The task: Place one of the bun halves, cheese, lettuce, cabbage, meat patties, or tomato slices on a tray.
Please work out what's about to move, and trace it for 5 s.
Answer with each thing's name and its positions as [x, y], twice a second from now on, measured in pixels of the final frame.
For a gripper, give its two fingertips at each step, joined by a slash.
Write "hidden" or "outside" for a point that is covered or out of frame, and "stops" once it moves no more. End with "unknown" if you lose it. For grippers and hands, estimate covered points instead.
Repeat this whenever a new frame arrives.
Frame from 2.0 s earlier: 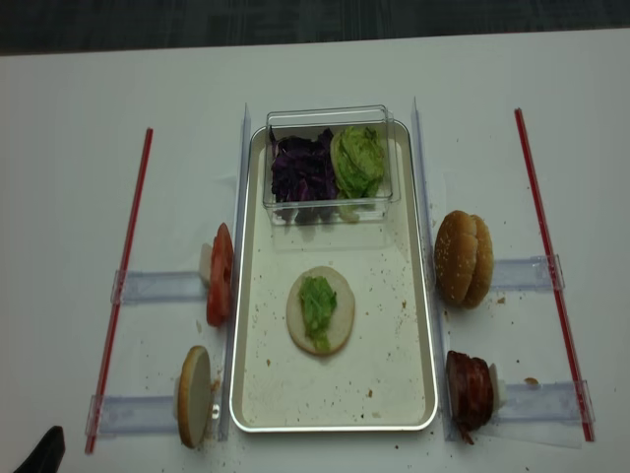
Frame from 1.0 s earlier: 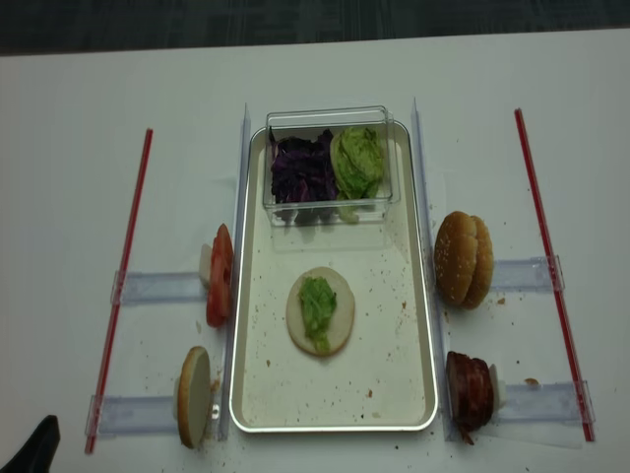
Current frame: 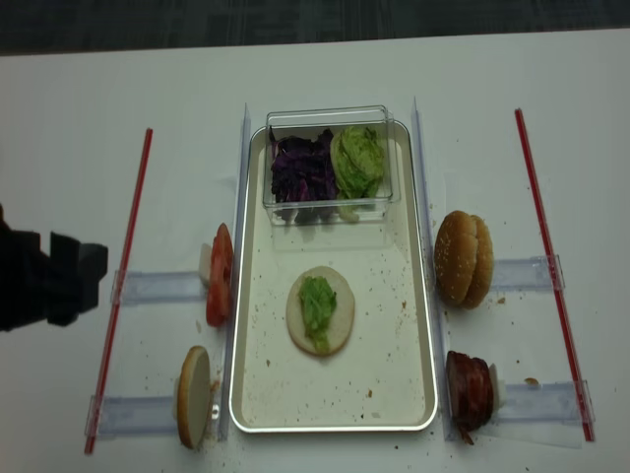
black robot gripper: [102, 252]/[30, 236] [131, 214]/[73, 209] [154, 233]/[105, 232] [170, 248]/[123, 248] [184, 250]/[136, 248] [208, 247]/[159, 244] [242, 258]/[193, 251] [247, 277]/[199, 269] [254, 283]/[208, 276] [254, 278]/[213, 272] [245, 276]/[219, 271]

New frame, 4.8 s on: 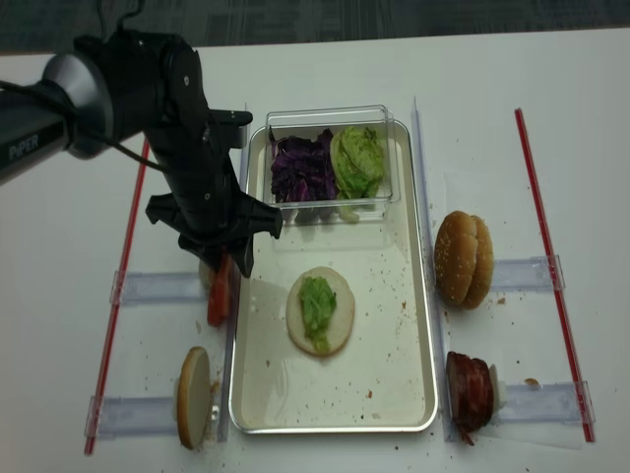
red tomato slice: [225, 270] [227, 270] [227, 267] [226, 264] [228, 253] [236, 232] [255, 217] [279, 216] [305, 207] [314, 262] [323, 284]
black robot gripper: [247, 277]/[218, 272] [243, 274]/[222, 270] [239, 271]/[223, 268] [235, 268]/[224, 266] [235, 257]/[227, 255] [242, 236]/[234, 235] [263, 222]/[256, 225] [287, 218]/[281, 223] [314, 212]/[308, 217] [322, 273]/[316, 278] [331, 292]/[326, 299]

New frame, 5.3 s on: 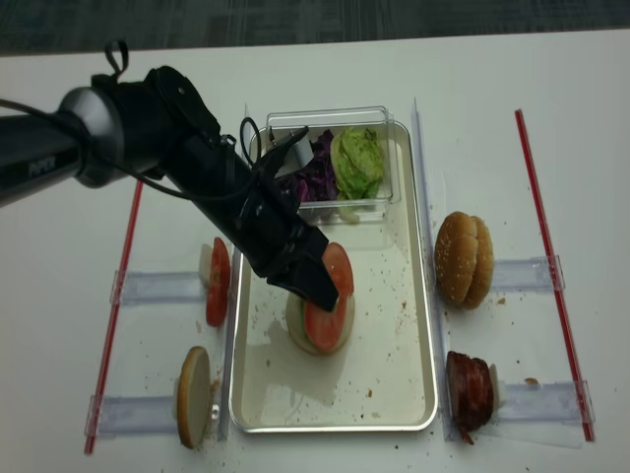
red tomato slice: [328, 296] [322, 285] [323, 284] [324, 294] [323, 298] [322, 299] [318, 301] stops
black robot gripper: [337, 303]/[332, 309] [329, 290]/[324, 296] [330, 288]/[326, 295] [332, 296]/[328, 303] [331, 302]/[326, 309] [330, 304]/[324, 312] [335, 307]/[308, 312] [339, 306]/[295, 309] [333, 294]/[292, 300] [324, 279]/[281, 282] [298, 243]/[248, 231]

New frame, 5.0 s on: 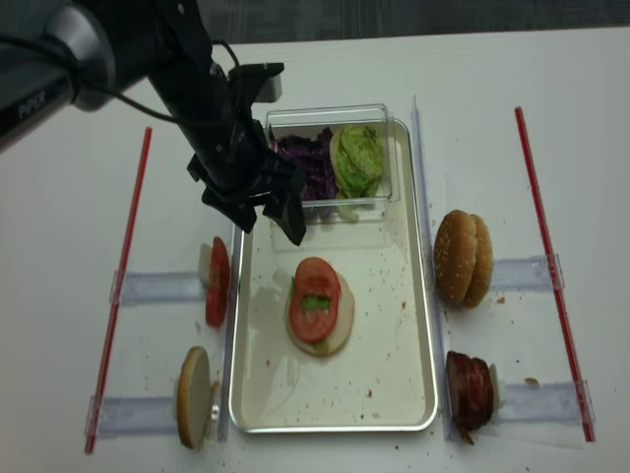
black robot gripper: [298, 243]/[248, 231] [279, 234]/[226, 202] [236, 213]/[182, 177] [175, 187]/[115, 164] [143, 181]/[80, 176] [140, 198]/[76, 193] [134, 217]/[68, 211] [104, 258]/[30, 250] [87, 329]/[14, 316] [86, 399]/[4, 381] [82, 427]/[0, 409]

